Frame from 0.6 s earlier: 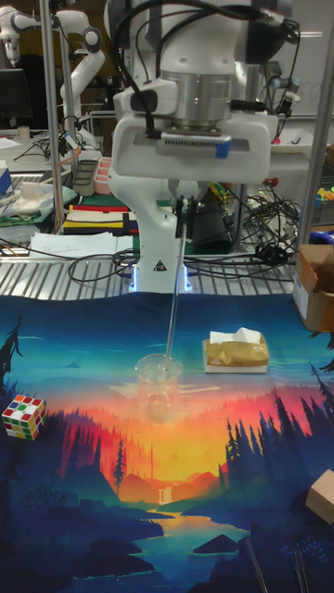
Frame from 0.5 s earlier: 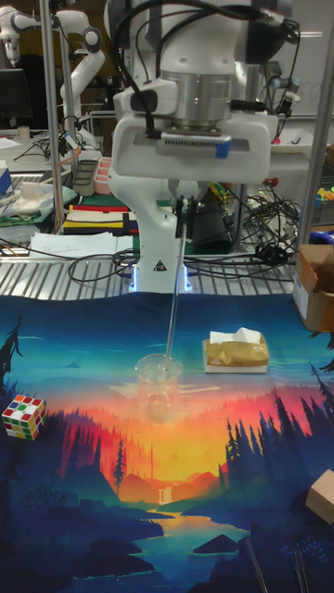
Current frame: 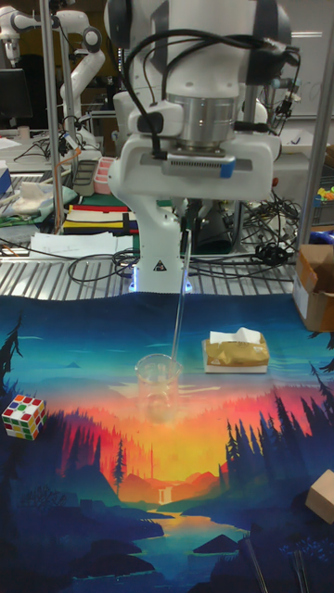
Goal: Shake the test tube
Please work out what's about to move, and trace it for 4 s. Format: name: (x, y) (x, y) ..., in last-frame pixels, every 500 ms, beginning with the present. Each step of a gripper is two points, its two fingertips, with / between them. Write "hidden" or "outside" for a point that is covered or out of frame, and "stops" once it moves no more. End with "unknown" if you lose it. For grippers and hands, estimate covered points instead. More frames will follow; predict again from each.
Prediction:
clear glass rod: (181, 308) (179, 318) (177, 327) (176, 333) (175, 338) (176, 342) (183, 345) (191, 348) (196, 350)
robot gripper: (183, 254)/(194, 255) (181, 263)/(192, 264) (179, 272)/(190, 273) (178, 279)/(189, 280) (177, 285)/(188, 286) (175, 290)/(189, 291) (166, 289)/(197, 291) (157, 288)/(206, 291) (152, 288)/(211, 291)

